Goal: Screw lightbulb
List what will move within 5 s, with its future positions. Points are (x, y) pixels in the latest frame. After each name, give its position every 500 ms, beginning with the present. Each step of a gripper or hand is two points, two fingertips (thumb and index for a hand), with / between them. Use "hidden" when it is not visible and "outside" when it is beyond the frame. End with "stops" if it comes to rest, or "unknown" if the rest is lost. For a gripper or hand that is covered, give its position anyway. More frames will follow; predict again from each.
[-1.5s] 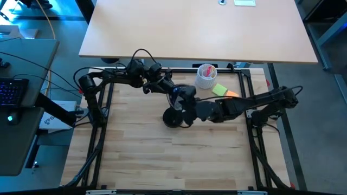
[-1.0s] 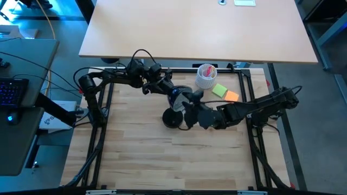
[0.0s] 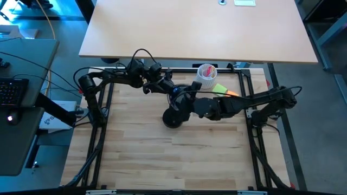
black desk lamp: (176, 103) (176, 104) (176, 104) (177, 104) (177, 104) (176, 104) (176, 104) (176, 104) (176, 100) (175, 94) (174, 88)
white light bulb: (179, 99) (180, 99) (180, 99) (181, 100) (181, 100) (181, 100) (181, 99) (181, 99) (186, 104) (195, 111) (203, 119)
robot's left gripper: (175, 88)/(167, 93) (175, 88)/(167, 93) (175, 88)/(167, 93) (175, 88)/(167, 93) (175, 88)/(167, 93) (175, 88)/(167, 93) (175, 88)/(167, 93) (175, 88)/(167, 93) (175, 88)/(167, 93) (175, 86)/(167, 90) (175, 76)/(167, 81)
robot's right gripper: (174, 100)/(178, 87) (176, 102)/(178, 94) (179, 100)/(176, 96) (181, 100)/(176, 100) (181, 105)/(176, 100) (180, 110)/(186, 97) (176, 101)/(184, 90) (179, 98)/(181, 90) (183, 103)/(182, 98) (195, 115)/(197, 108) (204, 123)/(207, 115)

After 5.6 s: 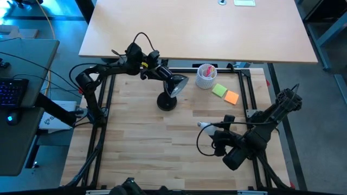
white light bulb: (209, 128) (210, 133) (207, 135) (208, 129) (208, 125) (207, 123) stops
robot's left gripper: (171, 75)/(164, 80) (167, 70)/(161, 74) (158, 71)/(154, 75) (161, 86)/(158, 93) (161, 96)/(159, 104) (161, 96)/(159, 104) (161, 96)/(159, 104) (161, 97)/(159, 104) (161, 97)/(159, 105) (157, 100)/(154, 108) (143, 92)/(143, 101)
robot's right gripper: (209, 133)/(211, 124) (211, 136)/(212, 128) (208, 141)/(208, 134) (209, 133)/(209, 127) (208, 128)/(209, 123) (208, 128)/(209, 120) (208, 127)/(210, 120) (208, 126)/(210, 118) (206, 127)/(209, 117) (210, 119)/(213, 107) (224, 110)/(225, 99)

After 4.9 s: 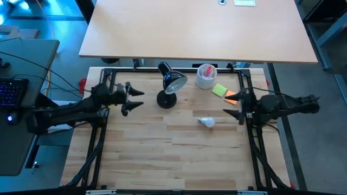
robot's left gripper: (145, 94)/(144, 103) (139, 91)/(140, 100) (140, 93)/(140, 102) (135, 93)/(136, 102) (134, 94)/(136, 102) (136, 97)/(138, 106) (136, 97)/(138, 106) (136, 97)/(138, 106) (136, 100)/(137, 109) (136, 100)/(137, 109) (137, 104)/(137, 114)
robot's right gripper: (221, 110)/(223, 99) (223, 117)/(221, 106) (221, 114)/(220, 109) (219, 111)/(219, 109) (220, 112)/(219, 110) (218, 110)/(218, 108) (217, 109)/(217, 107) (216, 111)/(216, 109) (220, 117)/(219, 115) stops

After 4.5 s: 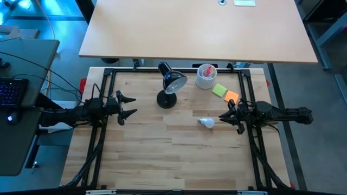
human hand: outside outside outside outside outside outside outside outside (0, 136)/(7, 127) (0, 125)/(6, 116) (0, 118)/(6, 108)
robot's left gripper: (136, 100)/(137, 109) (137, 104)/(137, 114) (138, 109)/(136, 119) (137, 104)/(137, 115) stops

